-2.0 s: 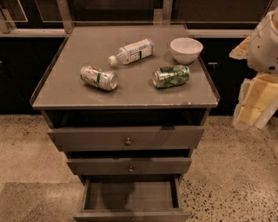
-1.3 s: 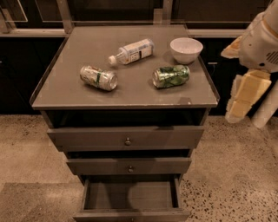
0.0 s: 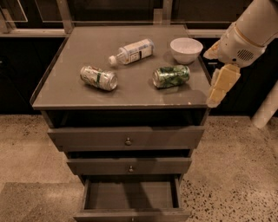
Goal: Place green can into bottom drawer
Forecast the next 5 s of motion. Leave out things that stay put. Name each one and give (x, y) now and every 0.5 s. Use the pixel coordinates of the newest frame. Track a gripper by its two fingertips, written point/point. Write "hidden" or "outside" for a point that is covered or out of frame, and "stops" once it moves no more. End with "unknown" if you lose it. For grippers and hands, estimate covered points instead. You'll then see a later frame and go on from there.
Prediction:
green can: (171, 76) (171, 76) (171, 76) (160, 77) (157, 77) (157, 77) (155, 76) (153, 76) (151, 75) (149, 76) (148, 75)
robot gripper: (205, 55)/(211, 106) (193, 56)/(200, 102) (179, 59)/(187, 101) (170, 66)/(180, 107) (164, 68)/(173, 107) (157, 66)/(166, 104) (149, 64)/(156, 101) (146, 64)/(153, 96) (146, 65)/(150, 92) (147, 66)/(150, 90) (146, 67)/(149, 87)

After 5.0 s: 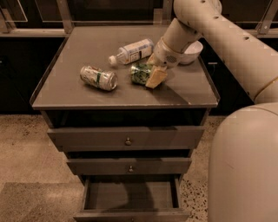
green can: (148, 75) (161, 77) (179, 80) (187, 99) (195, 125) (194, 132) (192, 140) (188, 161) (180, 175) (180, 177) (177, 182)
robot gripper: (146, 67)/(149, 87) (163, 67)/(165, 91) (181, 71)/(180, 97) (191, 91)/(185, 116) (200, 119)/(192, 140) (199, 126)/(191, 146) (198, 135)/(189, 153) (192, 159)/(182, 173) (183, 175)/(174, 185) (183, 177)/(173, 187) (180, 182)/(172, 191)

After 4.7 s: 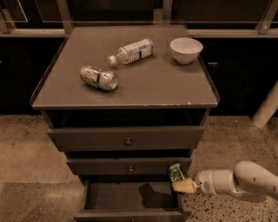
green can: (179, 177) (176, 185) (173, 193) (173, 193) (171, 193) (168, 193) (165, 193) (162, 191) (161, 191) (159, 191) (157, 192)
robot gripper: (182, 177)/(173, 187) (179, 184)/(171, 193) (175, 190)/(168, 198) (174, 191)/(167, 198) (172, 190)/(165, 198) (168, 191)/(162, 197) (165, 190)/(159, 196) (162, 188)/(156, 194) (160, 188)/(154, 193) (159, 188)/(153, 193) (158, 187)/(152, 193)

